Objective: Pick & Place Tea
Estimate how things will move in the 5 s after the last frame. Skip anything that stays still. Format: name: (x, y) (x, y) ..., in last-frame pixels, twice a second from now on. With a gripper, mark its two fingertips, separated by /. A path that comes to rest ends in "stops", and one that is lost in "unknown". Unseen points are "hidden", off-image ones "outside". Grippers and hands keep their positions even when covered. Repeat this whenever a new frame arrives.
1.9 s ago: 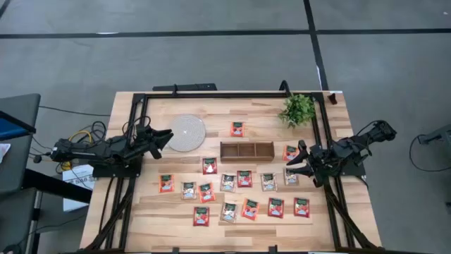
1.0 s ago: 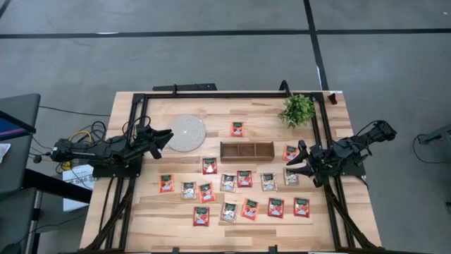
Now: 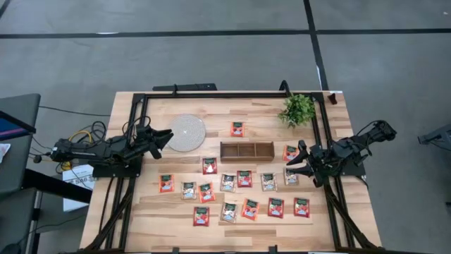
robot's right gripper: (289, 171)/(287, 165) (289, 171)/(287, 165) (290, 169)/(288, 164) (290, 156)/(288, 150) (297, 143)/(297, 139) (307, 153)/(307, 153) (300, 153)/(300, 153) (292, 148)/(293, 147) (289, 150)/(298, 148) (292, 147)/(302, 148) (293, 147)/(302, 149)

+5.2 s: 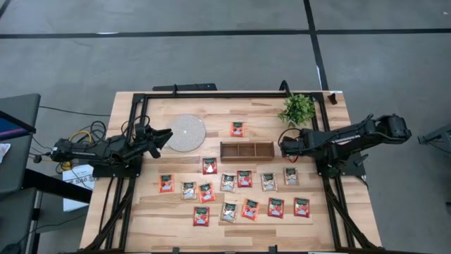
orange tea bag: (290, 154) (290, 154) (290, 154) (290, 154) (290, 154) (290, 154) (289, 154) (281, 150) (273, 145) (265, 142) (262, 144)
robot's right gripper: (294, 146)/(303, 149) (291, 147)/(301, 149) (289, 149)/(299, 151) (289, 148)/(298, 149) (292, 149)/(297, 150) (294, 150)/(296, 150) (295, 152)/(295, 152) (294, 152)/(294, 152) (274, 141)/(274, 141) (265, 135)/(265, 135) (266, 139)/(266, 139)

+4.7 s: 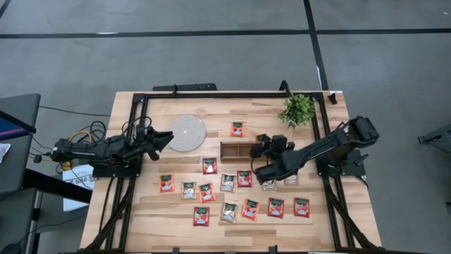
robot's right gripper: (265, 136)/(265, 136) (266, 140)/(266, 140) (266, 137)/(266, 137) (266, 135)/(267, 135) (265, 135)/(269, 135) (271, 129)/(275, 130) (277, 115)/(281, 114) (245, 105)/(247, 102) (236, 113)/(238, 107) (238, 120)/(239, 111) (240, 124)/(242, 117)

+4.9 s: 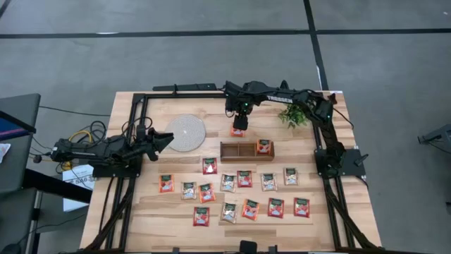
orange tea bag: (237, 129) (237, 129) (237, 129) (238, 129) (239, 127) (241, 122) (248, 125) (256, 133) (264, 141) stops
robot's right gripper: (238, 121)/(240, 114) (240, 124)/(241, 117) (241, 129)/(242, 122) (241, 128)/(242, 124) (244, 125)/(244, 125) (246, 117)/(246, 117) (254, 118)/(254, 118) (271, 134)/(271, 134) (272, 139)/(272, 138) stops

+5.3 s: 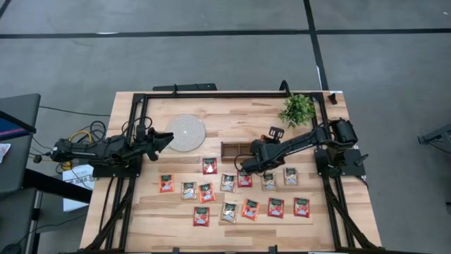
robot's right gripper: (271, 140)/(271, 140) (272, 140)/(272, 140) (272, 141)/(273, 138) (274, 140)/(274, 136) (273, 136)/(274, 133) (265, 179)/(265, 174) (257, 197)/(257, 192) (252, 210)/(253, 201) (252, 204)/(253, 196) (255, 204)/(257, 196) (255, 202)/(255, 199)

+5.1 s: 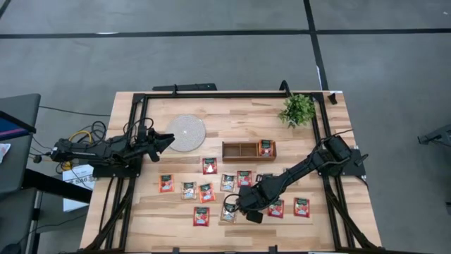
orange tea bag: (250, 209) (250, 209) hidden hidden hidden hidden hidden (265, 147) (265, 149) stops
robot's right gripper: (254, 201)/(254, 200) (255, 201)/(255, 201) (255, 202)/(255, 202) (260, 190)/(260, 190) (255, 162)/(255, 162) (263, 152)/(263, 152) (275, 146)/(275, 146) (271, 139)/(271, 139) (268, 140)/(268, 140) (270, 144)/(270, 144) (270, 146)/(270, 146)

